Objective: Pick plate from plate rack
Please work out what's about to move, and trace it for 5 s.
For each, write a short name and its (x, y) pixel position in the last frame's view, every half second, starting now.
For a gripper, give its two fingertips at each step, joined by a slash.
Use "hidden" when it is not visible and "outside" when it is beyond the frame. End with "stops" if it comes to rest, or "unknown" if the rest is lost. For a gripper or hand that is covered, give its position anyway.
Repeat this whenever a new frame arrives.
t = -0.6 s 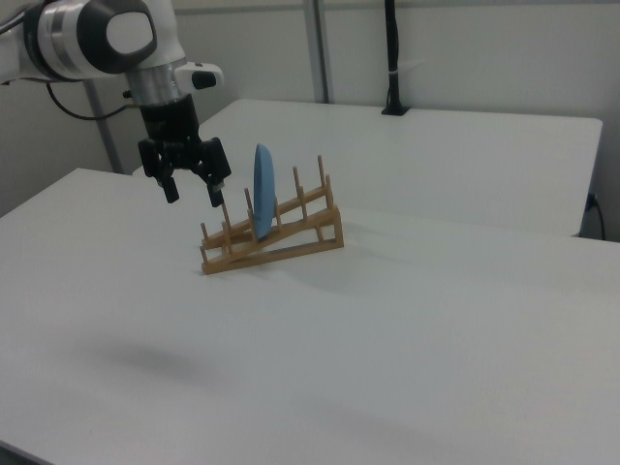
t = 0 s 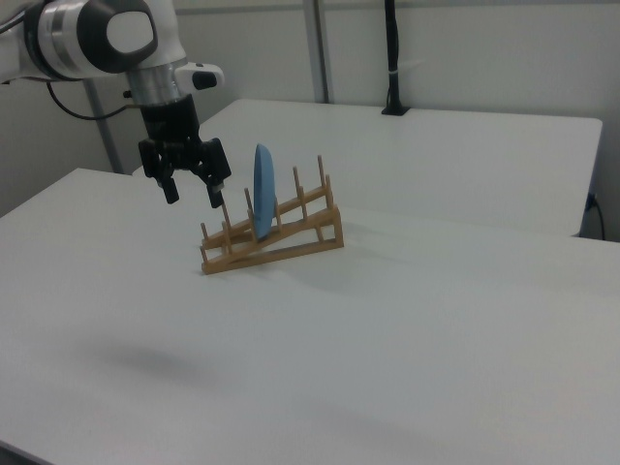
blue plate: (263, 192) (263, 192) (263, 192) (263, 192) (263, 192) (263, 192) (261, 186) (259, 179) (254, 166) (248, 149) (217, 210)
gripper: (218, 206)/(177, 202) (224, 194)/(183, 191) (249, 165)/(210, 165) (262, 170)/(238, 172) (273, 177)/(256, 179) (274, 172)/(259, 174) (273, 169)/(264, 170) (272, 169)/(270, 169) (272, 143)/(269, 143) (265, 135)/(263, 136) (245, 181)/(242, 181)

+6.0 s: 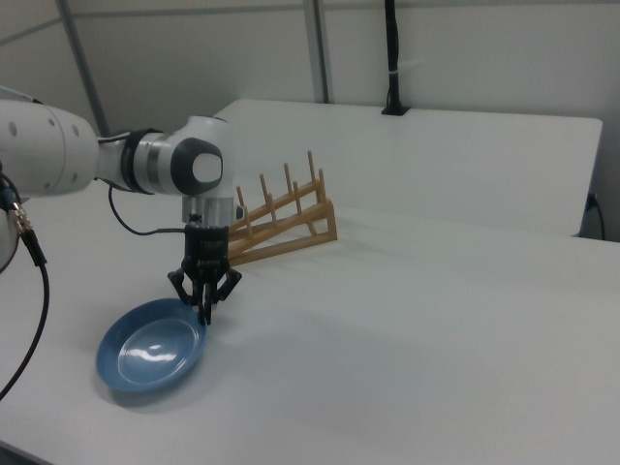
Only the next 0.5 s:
gripper: (207, 325)/(203, 325) (220, 305)/(197, 306)

